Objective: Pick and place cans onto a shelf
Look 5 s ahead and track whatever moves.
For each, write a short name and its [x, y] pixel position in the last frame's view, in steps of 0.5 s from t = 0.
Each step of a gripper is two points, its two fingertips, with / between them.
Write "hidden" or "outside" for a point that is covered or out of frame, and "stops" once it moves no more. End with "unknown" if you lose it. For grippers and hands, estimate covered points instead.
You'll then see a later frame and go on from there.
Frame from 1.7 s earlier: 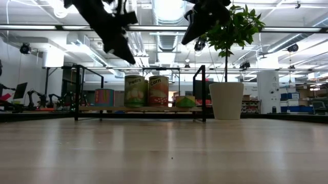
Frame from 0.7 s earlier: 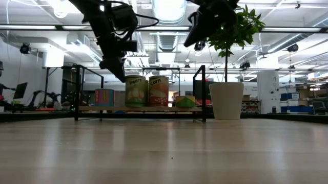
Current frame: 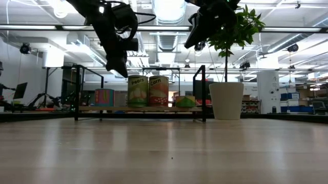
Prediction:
robot's left gripper: [127, 76]/[127, 76] [129, 80]/[129, 80] [128, 69]/[128, 69] [113, 34]/[113, 34] outside outside outside outside outside outside [99, 39]/[90, 34]
robot's right gripper: [187, 46]/[187, 46] [187, 46]/[187, 46] [188, 47]/[188, 47] outside outside outside outside outside outside outside outside

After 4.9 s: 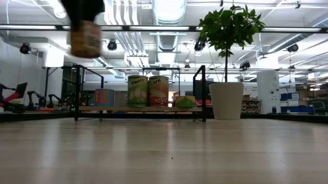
small orange patterned can: [86, 40] [106, 55] [117, 69] [114, 82] [114, 85] [113, 89] [113, 90] [113, 90] [113, 90] [111, 92] [110, 93]
robot's left gripper: [84, 38]/[73, 32] [114, 51]/[107, 51] [116, 63]/[117, 63] [112, 77]/[111, 78] [112, 84]/[112, 86] [114, 85]/[109, 86] [114, 86]/[110, 87] [114, 86]/[110, 87] [114, 86]/[109, 86] [110, 89]/[105, 89] [110, 89]/[106, 90]

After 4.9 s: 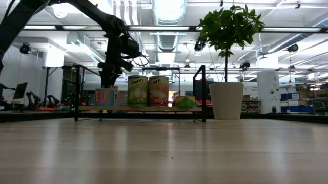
robot's left gripper: [111, 89]/[106, 90] [111, 89]/[105, 90] [112, 88]/[105, 88] [114, 82]/[116, 82] [113, 86]/[113, 86] [113, 89]/[113, 89] [114, 91]/[114, 91] [113, 92]/[113, 92] [114, 92]/[114, 92] [109, 92]/[109, 92] [114, 93]/[114, 93]

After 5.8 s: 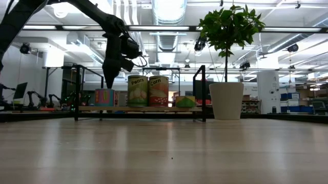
robot's left gripper: [109, 90]/[109, 90] [105, 91]/[105, 91] [101, 93]/[101, 93] [107, 88]/[107, 88] [113, 93]/[113, 93] [111, 95]/[111, 95] [111, 94]/[111, 94] [113, 94]/[113, 94] [114, 85]/[114, 85] [145, 19]/[145, 19] outside

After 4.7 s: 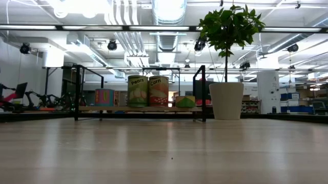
robot's left gripper: outside outside [75, 9]/[75, 9] [67, 14]/[67, 14] [67, 37]/[67, 37] stops
robot's right gripper: outside [224, 9]/[224, 9] [242, 30]/[242, 30] [256, 25]/[256, 25] [256, 33]/[256, 33] [255, 53]/[255, 53] stops

